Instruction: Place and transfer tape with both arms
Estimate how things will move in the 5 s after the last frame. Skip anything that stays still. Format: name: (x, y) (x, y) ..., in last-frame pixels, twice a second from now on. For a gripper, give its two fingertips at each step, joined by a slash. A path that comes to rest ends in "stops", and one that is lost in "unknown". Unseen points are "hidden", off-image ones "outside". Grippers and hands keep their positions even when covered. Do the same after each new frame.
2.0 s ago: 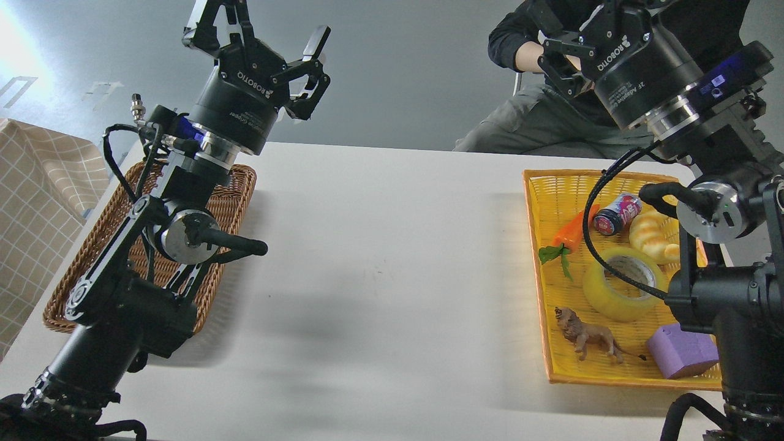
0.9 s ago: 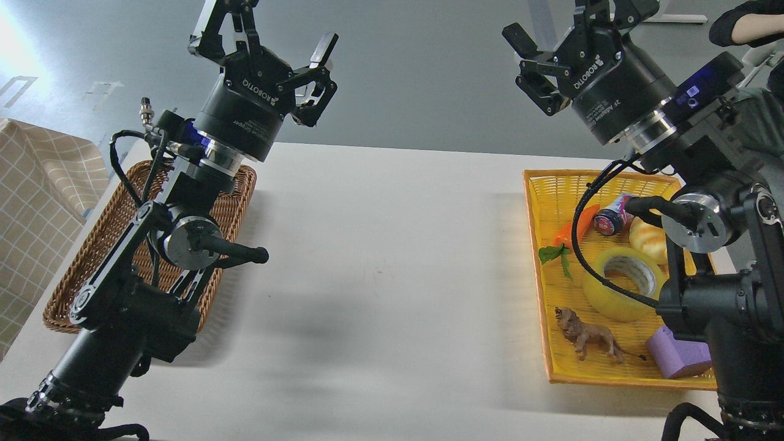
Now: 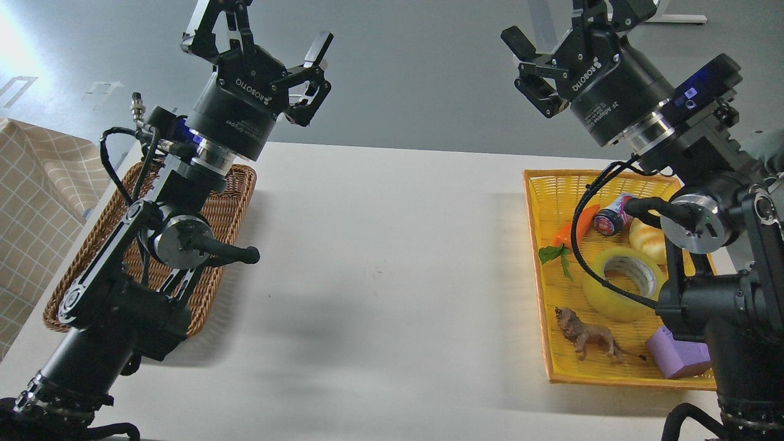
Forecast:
robot's left gripper: outside/(321, 30) outside/(311, 21) outside/(323, 35) outside/(318, 36) outside/(325, 39) outside/(328, 38) outside/(335, 38) outside/(342, 39) outside/(343, 42) outside/(348, 44) outside/(340, 45)
robot's right gripper: outside/(509, 26) outside/(510, 34) outside/(511, 25) outside/(628, 31) (711, 26)/(714, 58) (716, 81)/(745, 92) (724, 159)/(778, 156) (672, 228)/(722, 227) (668, 247)/(718, 251) (648, 251)/(695, 252) (643, 263)/(690, 264)

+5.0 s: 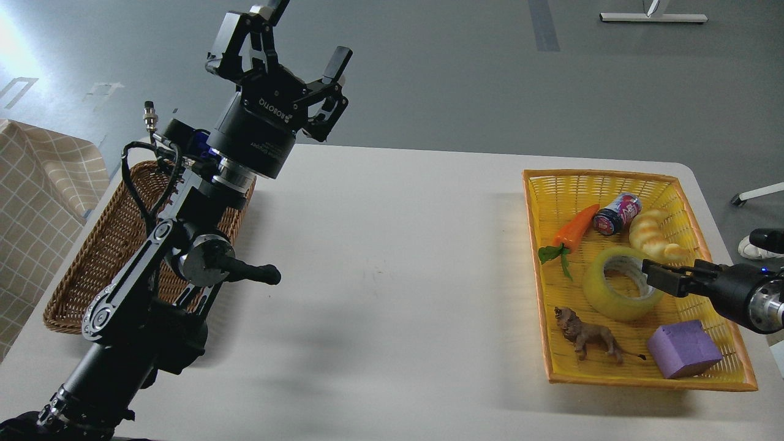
yellow tape roll: (625, 283) (624, 283) (624, 283) (623, 283) (621, 284) (591, 227) (552, 148) (472, 124) (396, 227) (387, 270) (385, 267)
robot's left gripper: outside/(340, 45) outside/(339, 42) outside/(337, 44) outside/(336, 46) outside/(335, 49) outside/(336, 51) (280, 1)/(337, 55) outside/(333, 54) (271, 1)/(327, 55) (267, 0)/(323, 54) (264, 1)/(320, 55)
robot's right gripper: (643, 263)/(691, 264) (641, 265)/(685, 265) (627, 279)/(666, 279) (638, 273)/(657, 272) (638, 276)/(650, 276) (647, 273)/(649, 273) (658, 142)/(661, 142) (482, 118)/(484, 117) (411, 216)/(414, 215) (406, 258)/(408, 257) (395, 253)/(436, 238)

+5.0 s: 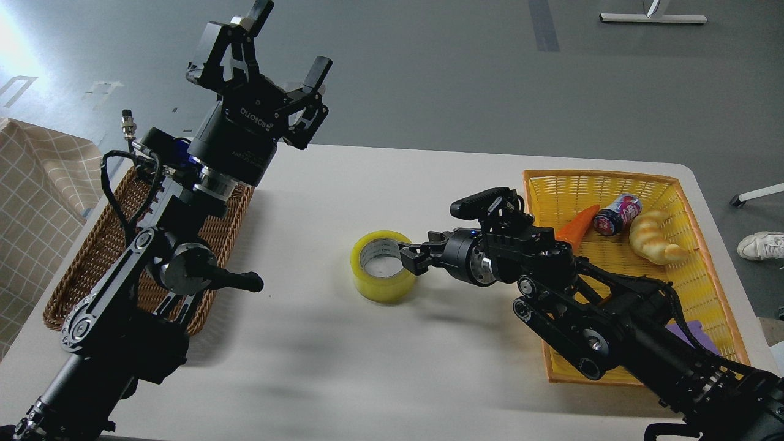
robot's left gripper: (264, 2)/(320, 55) (264, 4)/(319, 58) (256, 7)/(307, 61) (260, 4)/(311, 59) outside/(314, 32) (330, 54)/(342, 101) (363, 162)/(323, 154) (370, 219)/(326, 202) (406, 232)/(363, 212) (393, 248)/(351, 230) (388, 254)/(351, 240)
robot's right gripper: (396, 251)/(437, 236) (395, 197)/(438, 190) (483, 110)/(489, 149) outside/(560, 44) outside/(559, 14) outside outside outside outside outside outside

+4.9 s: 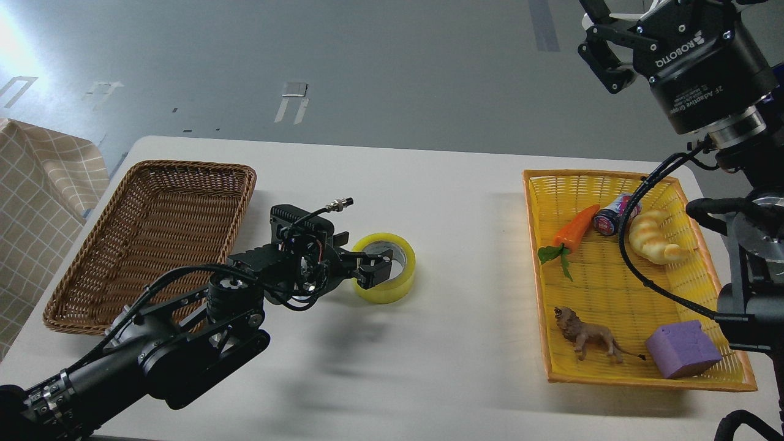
yellow tape roll: (382, 267) (383, 268) (387, 270) (393, 272) (391, 244) (306, 180) (202, 168) (165, 209) (168, 234) (175, 241) (176, 241)
robot's left gripper: (390, 252)/(353, 237) (375, 247)/(354, 240) (382, 244)/(362, 238) (380, 251)/(374, 248) (373, 234)/(373, 234) (308, 144)/(308, 144) (166, 132)/(166, 132) (129, 196)/(129, 196) (140, 218)/(140, 218) (150, 221)/(116, 220) (156, 154)/(123, 167)
robot's right gripper: outside outside outside outside outside outside outside outside/(600, 1) outside/(596, 5) outside/(596, 15) outside/(595, 18)

